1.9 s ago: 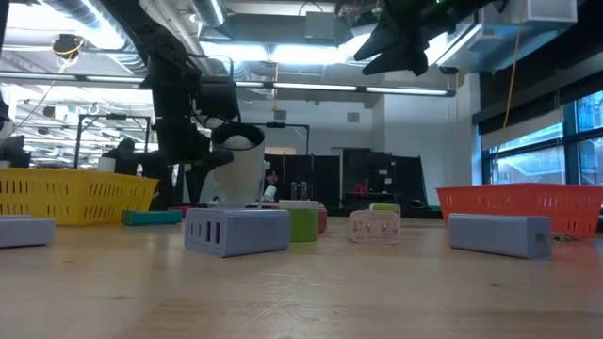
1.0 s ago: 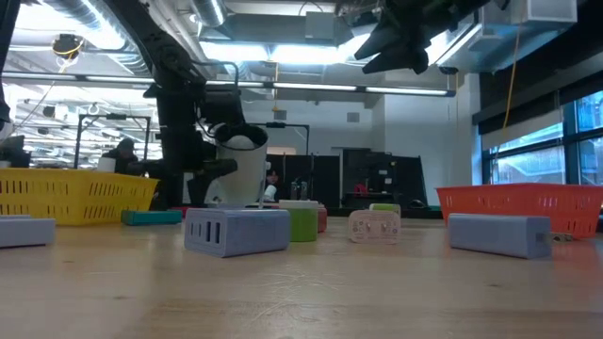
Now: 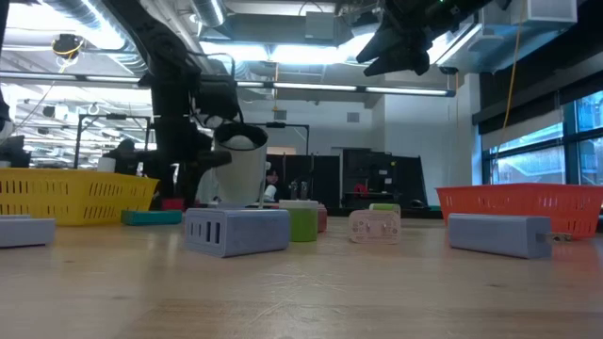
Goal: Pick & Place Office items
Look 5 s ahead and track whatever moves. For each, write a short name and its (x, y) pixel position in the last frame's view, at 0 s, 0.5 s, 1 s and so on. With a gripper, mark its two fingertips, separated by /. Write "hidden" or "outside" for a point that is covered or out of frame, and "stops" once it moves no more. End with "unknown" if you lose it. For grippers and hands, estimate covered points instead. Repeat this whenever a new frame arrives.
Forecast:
flat red stick: (173, 204) (171, 170) (169, 137) (137, 111) (109, 122) (99, 154) (90, 175) hidden hidden hidden hidden
robot's left gripper: (174, 206)/(189, 207) (170, 184)/(185, 184) (162, 140)/(176, 134) (113, 109)/(122, 101) (104, 129)/(107, 128) (95, 159)/(94, 164) (93, 182)/(91, 188) (95, 182)/(90, 189) (96, 181)/(89, 190) (157, 122)/(144, 130) (197, 125)/(172, 138)
robot's right gripper: (358, 62)/(365, 74) (358, 62)/(365, 74) (358, 62)/(365, 74) (357, 58)/(365, 73) (358, 48)/(365, 65) (360, 37)/(367, 56) (362, 32)/(369, 51) (362, 32)/(369, 51) (362, 31)/(369, 51) (365, 24)/(370, 45) (369, 18)/(373, 40)

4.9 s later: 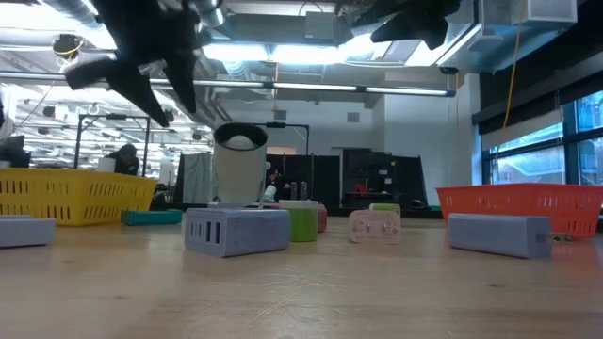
gray USB charger: (226, 215) (226, 215) (226, 215) (226, 215) (226, 215) (226, 215) (226, 215) (222, 215) (220, 215) (222, 211) (240, 190)
robot's left gripper: (194, 116)/(169, 129) (208, 161)/(183, 172) (235, 158)/(209, 170) (238, 176)/(207, 187) (242, 183)/(212, 194) (241, 192)/(211, 200) (240, 202)/(210, 209) (238, 207)/(209, 213) (228, 216)/(201, 220) (228, 212)/(202, 217) (241, 203)/(217, 208)
robot's right gripper: (369, 18)/(372, 40) (373, 14)/(376, 36) (377, 9)/(379, 32) stops

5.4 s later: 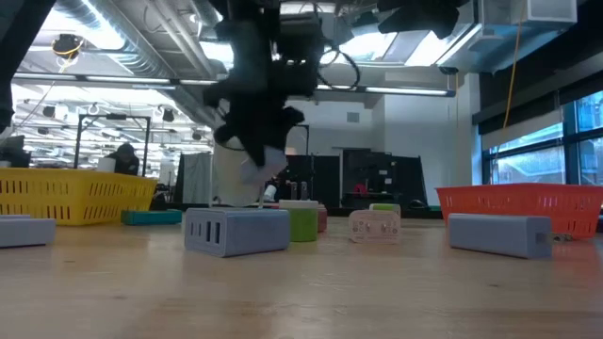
gray USB charger: (263, 167) (301, 115) (300, 14) (257, 9) (224, 4) (228, 6) (228, 3) (226, 1) (225, 1) (231, 2) (232, 3)
robot's left gripper: (278, 166)/(262, 164) (314, 113)/(305, 100) (309, 10)/outside (265, 1)/outside (221, 1)/outside (226, 4)/outside outside outside outside outside outside
robot's right gripper: (380, 13)/(382, 33) (416, 16)/(420, 31) (420, 19)/(426, 33) (388, 35)/(399, 41) (340, 31)/(354, 27) (301, 26)/(317, 13) (252, 15)/(270, 2) (241, 5)/outside (240, 3)/outside (245, 3)/outside (254, 6)/(265, 1)

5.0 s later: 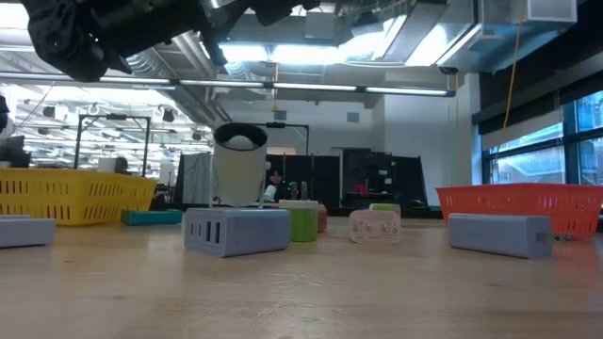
gray USB charger: (232, 3) (234, 1) hidden (349, 6) (422, 45) (465, 98) (482, 119) hidden hidden hidden hidden
robot's left gripper: outside outside outside (195, 8)/outside (168, 57)/(163, 27) (166, 58)/(159, 27) (165, 60)/(158, 31) (165, 59)/(158, 31) (165, 59)/(158, 30) (165, 55)/(158, 26) (162, 17)/outside
robot's right gripper: (254, 6)/(265, 1) (259, 5)/(270, 1) outside (365, 18)/(371, 24) (424, 64)/(431, 73) (479, 111)/(488, 118) (516, 151)/(526, 153) (559, 184)/(570, 184) (550, 183)/(564, 185) (531, 179)/(547, 180) (428, 89)/(445, 100)

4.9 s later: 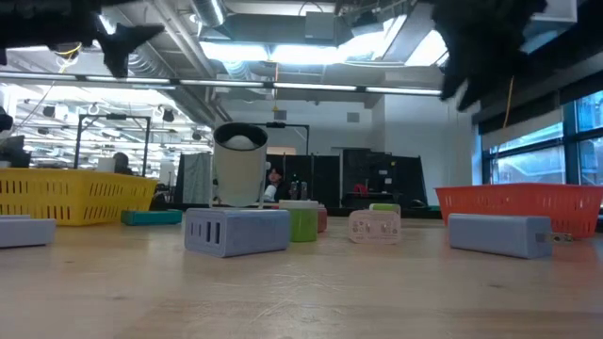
green and white charger: (384, 215) (384, 215) (384, 215) (384, 215) (384, 215) (384, 215) (384, 215) (384, 215) (384, 215) (380, 204) (410, 171)
robot's left gripper: (163, 26)/outside (171, 15)/outside (180, 25)/outside (180, 25)/outside (180, 31)/(170, 3) (180, 31)/(170, 3) (180, 31)/(170, 2) (180, 31)/(169, 2) (180, 30)/(169, 1) (179, 31)/(169, 2) (167, 5)/outside
robot's right gripper: (440, 99)/(457, 109) (403, 88)/(418, 99) (391, 132)/(405, 140) (384, 174)/(397, 179) (378, 201)/(392, 203) (374, 206)/(387, 207) (376, 206)/(388, 207) (376, 221)/(390, 221) (379, 224)/(389, 223) (375, 211)/(383, 211) (378, 109)/(386, 115)

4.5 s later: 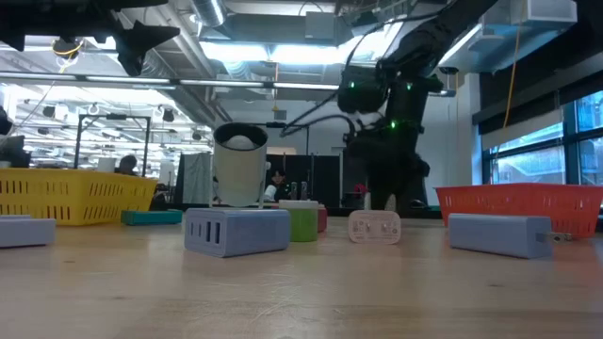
green and white charger: (380, 204) (410, 171) (440, 137) (470, 129) (497, 157) (508, 176) hidden hidden hidden hidden hidden
robot's left gripper: (179, 31)/(169, 2) (167, 5)/outside (162, 5)/outside (163, 6)/outside (163, 11)/outside (165, 15)/outside (170, 42)/(164, 21) (165, 43)/(154, 20) (157, 20)/outside (153, 15)/outside (152, 15)/outside
robot's right gripper: (375, 211)/(383, 211) (378, 109)/(386, 115) (423, 93)/(430, 102) (460, 133)/(466, 143) (493, 169)/(500, 177) (499, 204)/(508, 209) (495, 205)/(506, 211) (493, 203)/(506, 210) (470, 159)/(482, 170) (426, 92)/(439, 106) (444, 83)/(461, 103)

